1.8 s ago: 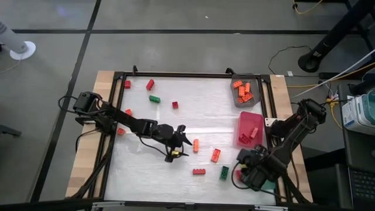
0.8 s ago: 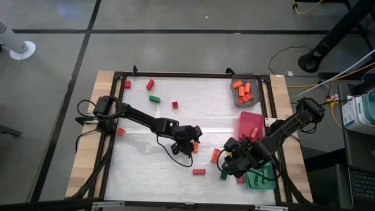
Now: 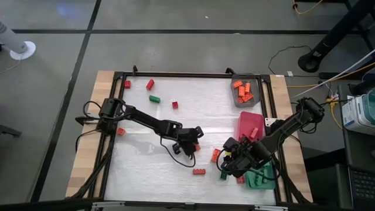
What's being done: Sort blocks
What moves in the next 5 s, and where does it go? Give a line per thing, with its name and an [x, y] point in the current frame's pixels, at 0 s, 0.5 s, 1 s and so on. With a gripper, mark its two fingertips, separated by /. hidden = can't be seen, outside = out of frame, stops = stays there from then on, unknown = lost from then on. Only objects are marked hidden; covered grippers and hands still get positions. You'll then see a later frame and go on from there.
long orange brick: [196, 145] [202, 145] [211, 147] [211, 153] [212, 154] [212, 154] [220, 135] [229, 111] hidden [236, 85] [236, 87]
robot's left gripper: [197, 144]/[195, 145] [204, 142]/[203, 145] [211, 144]/[210, 147] [210, 150]/[209, 153] [214, 153]/[213, 156] [214, 153]/[212, 157] [214, 148]/[211, 154] [191, 130]/[191, 137] [167, 109]/[167, 115] [153, 97]/[152, 103] [156, 95]/[155, 101]
robot's right gripper: [224, 159]/[229, 152] [215, 158]/[218, 149] [215, 154]/[218, 146] [215, 159]/[217, 150] [213, 161]/[215, 152] [213, 157]/[214, 154] [214, 156]/[215, 152] [230, 123]/[232, 119] [243, 91]/[245, 88] [242, 86]/[246, 82] [240, 86]/[247, 80]

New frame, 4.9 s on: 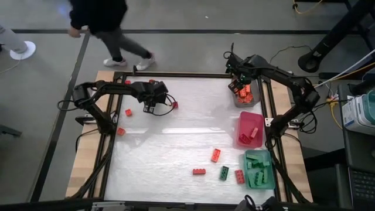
long green brick: hidden hidden [173, 112] [177, 120] [185, 133] [190, 141] [192, 142] [197, 147] hidden hidden hidden
robot's left gripper: [155, 94]/[154, 100] [156, 97]/[155, 101] [163, 106]/[163, 108] [184, 129]/[183, 132] [193, 138]/[192, 141] [193, 141]/[192, 144] [193, 140]/[191, 144] [190, 137]/[188, 145] [189, 138]/[187, 146] [189, 151]/[186, 160] [193, 165]/[191, 173]
robot's right gripper: [240, 86]/[247, 80] [234, 91]/[241, 86] [208, 111]/[211, 103] [195, 132]/[196, 122] [196, 147]/[197, 136] [190, 147]/[191, 137] [191, 145]/[192, 141] [203, 151]/[204, 147] [244, 160]/[245, 155] [254, 173]/[256, 168] [255, 174]/[257, 168]

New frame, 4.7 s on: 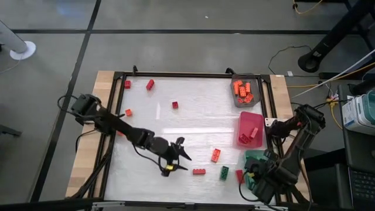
long red brick: [199, 172] [199, 172] [199, 172] [199, 171] [202, 169] [210, 166] hidden hidden hidden hidden hidden
robot's left gripper: [191, 160]/[188, 169] [194, 167]/[192, 175] [200, 167]/[198, 175] [198, 166]/[197, 172] [202, 166]/[201, 169] [212, 163]/[211, 166] [212, 165]/[211, 168] [212, 157]/[211, 164] [201, 150]/[201, 158] [192, 147]/[191, 154] [185, 140]/[186, 148]
robot's right gripper: [255, 173]/[257, 169] [254, 175]/[258, 166] [250, 174]/[255, 164] [237, 172]/[242, 162] [221, 173]/[226, 163] [212, 173]/[215, 162] [213, 170]/[216, 161] [219, 160]/[220, 156] [236, 139]/[237, 136] [257, 136]/[258, 133] [259, 137]/[260, 131]

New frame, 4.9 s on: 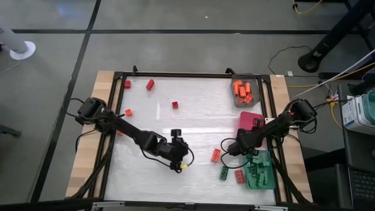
small orange brick: [128, 113] hidden hidden hidden [128, 113] [128, 113] [128, 113] [127, 114] [132, 119] [154, 128] [176, 137]
robot's left gripper: [189, 145]/[189, 152] [150, 115]/[152, 122] [130, 108]/[133, 113] [127, 110]/[131, 114] [129, 108]/[133, 112] [126, 110]/[130, 114] [126, 110]/[130, 114] [125, 112]/[129, 116] [130, 118]/[133, 121] [169, 121]/[171, 122] [192, 136]/[190, 139]
robot's right gripper: [259, 136]/[260, 132] [259, 138]/[261, 130] [261, 138]/[264, 129] [262, 138]/[264, 129] [262, 138]/[264, 129] [262, 138]/[264, 129] [262, 138]/[264, 129] [261, 138]/[264, 129] [247, 136]/[250, 128] [225, 144]/[228, 134] [205, 148]/[209, 138]

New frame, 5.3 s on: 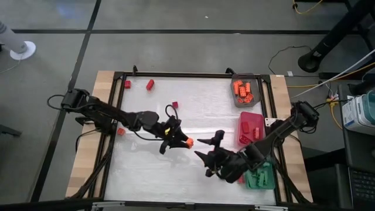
small orange brick: [189, 142] [189, 143] [188, 144] [187, 146] [190, 145] [213, 121] hidden hidden hidden hidden hidden
robot's left gripper: [191, 142]/[189, 146] [190, 145]/[188, 149] [190, 145]/[188, 149] [190, 145]/[187, 149] [191, 143]/[187, 150] [189, 139]/[187, 146] [187, 133]/[187, 141] [181, 115]/[183, 122] [176, 101]/[180, 107] [172, 99]/[176, 104] [173, 102]/[175, 106]
robot's right gripper: [195, 151]/[198, 140] [189, 155]/[190, 143] [187, 153]/[187, 141] [185, 149]/[185, 140] [186, 148]/[187, 141] [208, 124]/[210, 118] [238, 89]/[242, 84] [242, 86]/[245, 82] [243, 87]/[247, 83] [241, 87]/[248, 81] [233, 94]/[240, 89]

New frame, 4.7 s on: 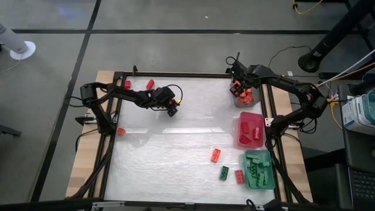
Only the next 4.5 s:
small dark red brick: hidden hidden [187, 127] [190, 138] [189, 143] [189, 142] hidden hidden hidden hidden
robot's left gripper: [172, 99]/[176, 105] [174, 105]/[177, 108] [186, 125]/[186, 127] [193, 138]/[191, 141] [193, 143]/[190, 146] [193, 142]/[190, 146] [194, 132]/[192, 136] [192, 113]/[191, 116] [185, 95]/[185, 98] [171, 80]/[174, 84]
robot's right gripper: [240, 87]/[248, 81] [223, 98]/[228, 92] [202, 127]/[203, 117] [193, 142]/[194, 131] [187, 148]/[187, 137] [187, 145]/[187, 140] [196, 140]/[196, 135] [223, 129]/[224, 125] [246, 126]/[247, 122] [253, 130]/[253, 126]

